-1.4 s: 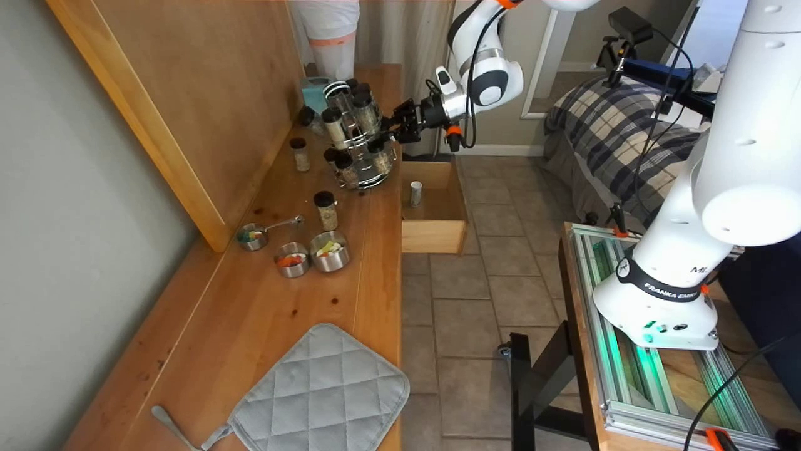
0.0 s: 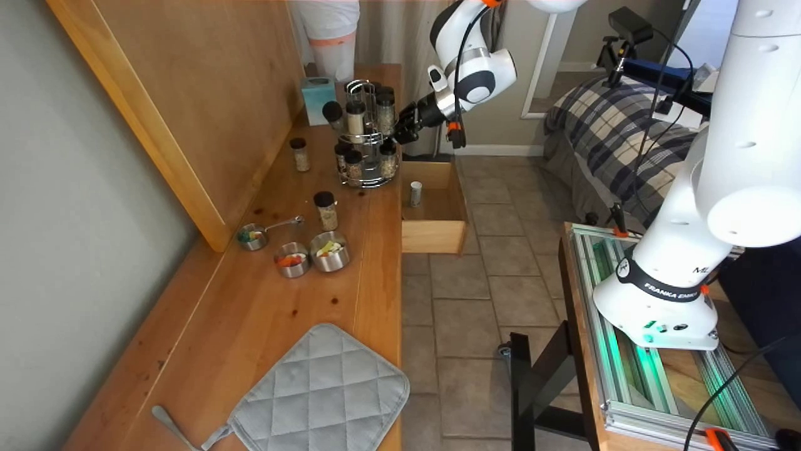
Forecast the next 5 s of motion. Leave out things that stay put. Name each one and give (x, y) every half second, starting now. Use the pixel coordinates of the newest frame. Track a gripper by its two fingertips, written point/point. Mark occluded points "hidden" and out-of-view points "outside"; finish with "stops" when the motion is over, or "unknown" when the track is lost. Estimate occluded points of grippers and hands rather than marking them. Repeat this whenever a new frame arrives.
spice jar with black lid: (389, 144) (389, 143) (392, 136) (395, 124) (398, 99) (392, 77) (380, 80) (380, 97) (378, 107) stops
gripper: (388, 133)/(386, 143) (388, 134)/(387, 143) (394, 130)/(391, 137) (398, 119)/(394, 124) (404, 97)/(399, 102) (393, 72)/(387, 76) (382, 78)/(375, 81) (385, 95)/(378, 99) (387, 107)/(379, 111) (389, 105)/(375, 112) (399, 92)/(383, 98)

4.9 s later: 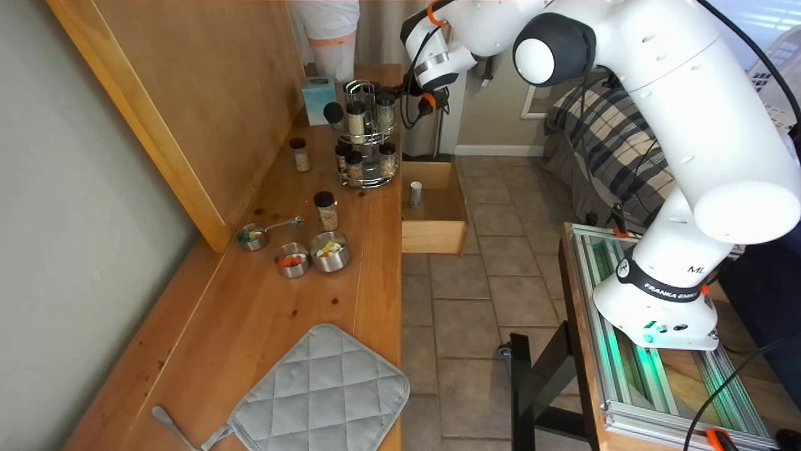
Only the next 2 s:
gripper: (395, 97)/(380, 103) (411, 75)/(393, 82) (437, 44)/(420, 57) (440, 18)/(430, 40) (432, 24)/(427, 46)

